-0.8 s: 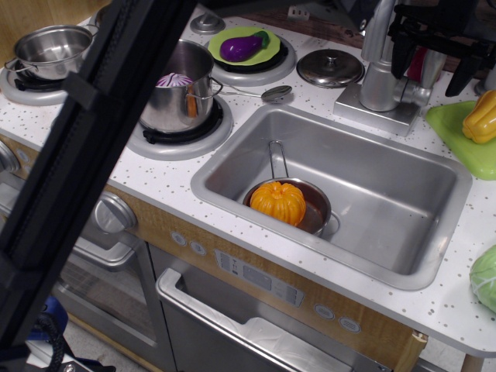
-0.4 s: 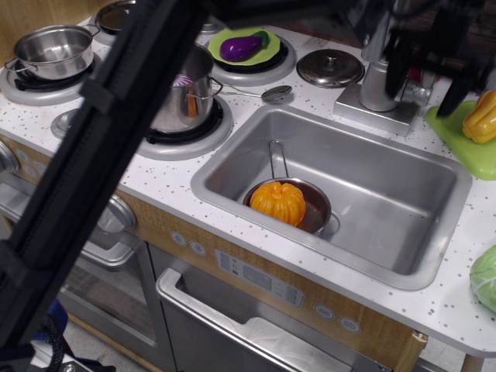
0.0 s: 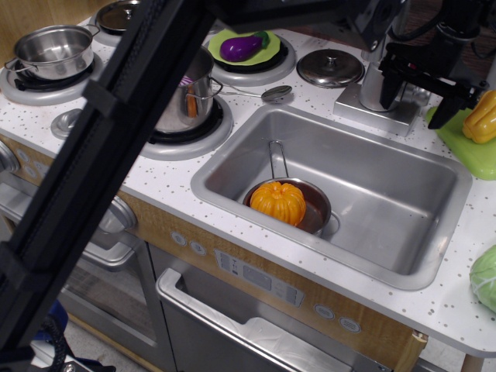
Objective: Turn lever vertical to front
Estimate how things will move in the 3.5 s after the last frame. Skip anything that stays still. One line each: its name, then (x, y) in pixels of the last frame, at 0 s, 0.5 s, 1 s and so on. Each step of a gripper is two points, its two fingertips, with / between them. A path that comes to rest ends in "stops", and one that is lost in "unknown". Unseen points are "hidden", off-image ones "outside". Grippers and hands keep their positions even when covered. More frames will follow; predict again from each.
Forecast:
silver faucet lever: (429, 75) (429, 75) (429, 75) (429, 76) (425, 82) (421, 92) (416, 102) (414, 105)
black robot gripper: (384, 108)/(432, 128) (397, 79)/(445, 99) (409, 55)/(456, 77) (420, 53)/(453, 67) (416, 71)/(443, 79) (409, 90)/(434, 97) (420, 116)/(435, 120) (426, 123)/(437, 125)

